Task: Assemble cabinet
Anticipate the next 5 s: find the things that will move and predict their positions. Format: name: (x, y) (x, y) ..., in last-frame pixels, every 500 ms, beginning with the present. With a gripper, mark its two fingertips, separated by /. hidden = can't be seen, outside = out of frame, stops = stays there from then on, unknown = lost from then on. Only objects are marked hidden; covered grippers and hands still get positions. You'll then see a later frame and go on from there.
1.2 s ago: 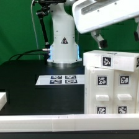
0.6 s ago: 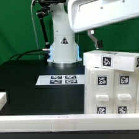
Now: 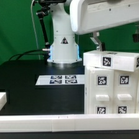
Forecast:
white cabinet top with markers: (112, 60) (112, 60) (112, 60) (111, 60) (111, 61) (111, 61) (111, 61) (110, 60) (113, 59) (111, 60) (109, 60)
white two-door cabinet body: (113, 92) (113, 92) (113, 92) (112, 92) (109, 92) (110, 92) (113, 92) (113, 91) (113, 91) (110, 91) (108, 91)
gripper: (104, 50)/(134, 42) (107, 53)/(126, 46) (99, 61)/(117, 54) (99, 65)/(115, 58) (95, 64)/(114, 59) (97, 62)/(122, 60) (100, 61)/(124, 60) (104, 61)/(125, 62) (111, 60)/(122, 62) (114, 60)/(115, 64) (115, 56)/(114, 61)

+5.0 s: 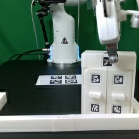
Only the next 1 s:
gripper: (115, 56)/(114, 61) (125, 43)/(127, 44) (127, 42)/(130, 44)

